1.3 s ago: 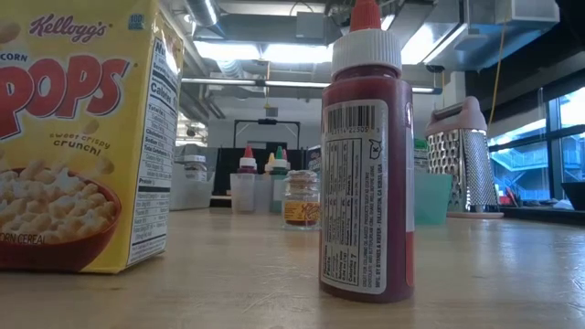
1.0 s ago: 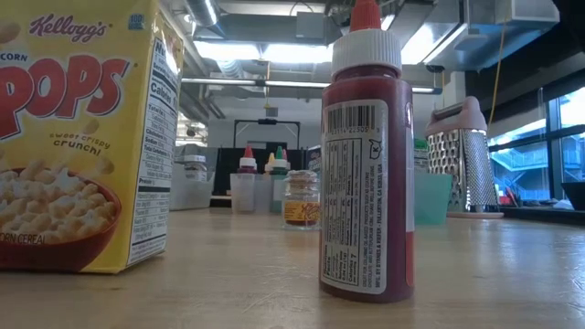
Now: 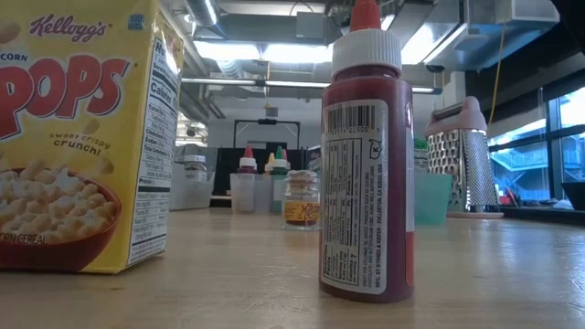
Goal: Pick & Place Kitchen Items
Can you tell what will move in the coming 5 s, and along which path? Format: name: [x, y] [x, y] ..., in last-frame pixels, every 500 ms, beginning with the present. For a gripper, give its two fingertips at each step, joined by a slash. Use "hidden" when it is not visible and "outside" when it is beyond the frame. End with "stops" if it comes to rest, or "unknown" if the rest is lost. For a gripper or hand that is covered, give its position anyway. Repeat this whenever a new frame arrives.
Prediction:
black robot gripper: outside outside outside outside outside outside outside outside outside [153, 106]/[162, 106] [158, 130]/[166, 130]

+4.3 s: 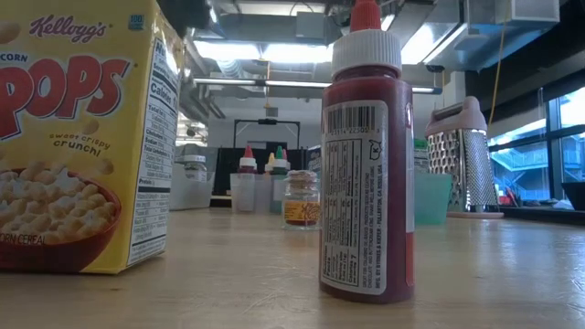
black robot gripper: [151, 96]/[160, 96] [156, 120]/[165, 120] [161, 144]/[169, 144] [162, 155]/[170, 155] [163, 161]/[171, 161] [168, 167]/[175, 167] [173, 174]/[179, 173] [175, 177]/[182, 176] [177, 178]/[183, 177] [179, 179]/[185, 178] [185, 174]/[191, 173]

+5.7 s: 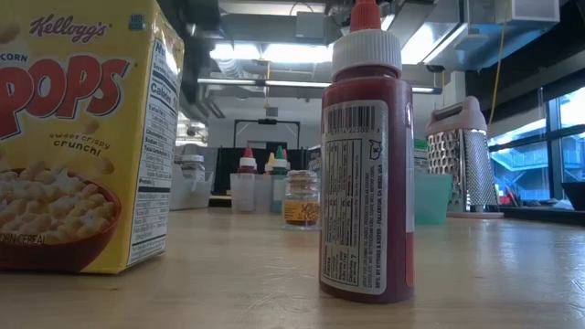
black robot gripper: [186, 105]/[194, 104] [160, 50]/[168, 50] outside outside outside outside outside outside outside outside outside

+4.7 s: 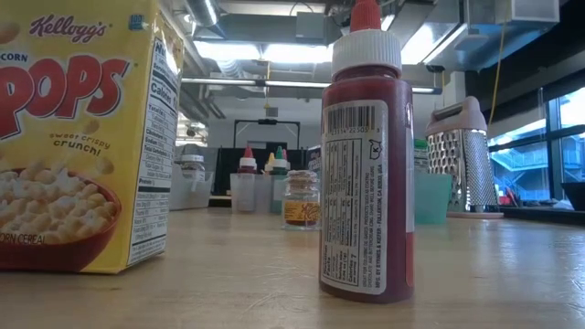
small blue bottle with white cap: hidden hidden hidden hidden hidden hidden hidden hidden hidden [238, 106] [248, 124]
black robot gripper: outside outside outside outside outside outside outside outside outside [234, 95]/[241, 95] [244, 114]/[252, 114]

